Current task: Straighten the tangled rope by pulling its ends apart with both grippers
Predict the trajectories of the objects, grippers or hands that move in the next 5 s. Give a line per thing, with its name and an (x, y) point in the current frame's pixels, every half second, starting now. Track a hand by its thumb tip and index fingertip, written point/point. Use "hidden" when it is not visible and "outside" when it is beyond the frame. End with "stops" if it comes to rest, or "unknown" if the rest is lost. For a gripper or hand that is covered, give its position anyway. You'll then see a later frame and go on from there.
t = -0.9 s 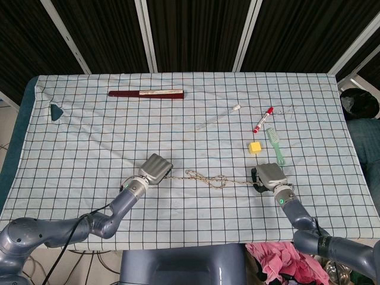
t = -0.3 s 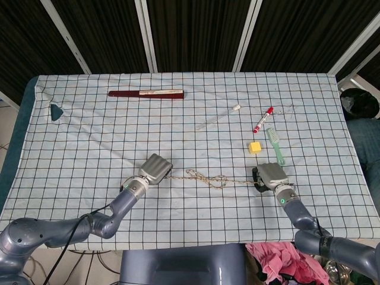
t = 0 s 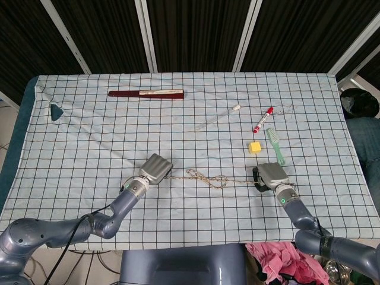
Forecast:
beige twisted rope: (210, 179) (210, 179) (210, 170) (211, 161) (211, 163) (209, 161) (207, 164) (206, 168) stops
left robot hand: (164, 177)/(166, 175) (164, 176)/(167, 173) (156, 162)/(158, 160) (128, 151)/(130, 148) (112, 147)/(114, 144) (105, 147)/(108, 144) (101, 150)/(103, 147) (102, 156)/(105, 153) (103, 161)/(109, 141) (109, 154)/(115, 123) (75, 171)/(75, 135)
right robot hand: (257, 185)/(256, 180) (257, 183)/(256, 179) (264, 179)/(264, 175) (286, 175)/(286, 172) (303, 175)/(305, 171) (311, 177)/(312, 173) (310, 179)/(311, 176) (306, 181)/(306, 177) (305, 191)/(304, 167) (317, 180)/(321, 144) (315, 186)/(322, 147)

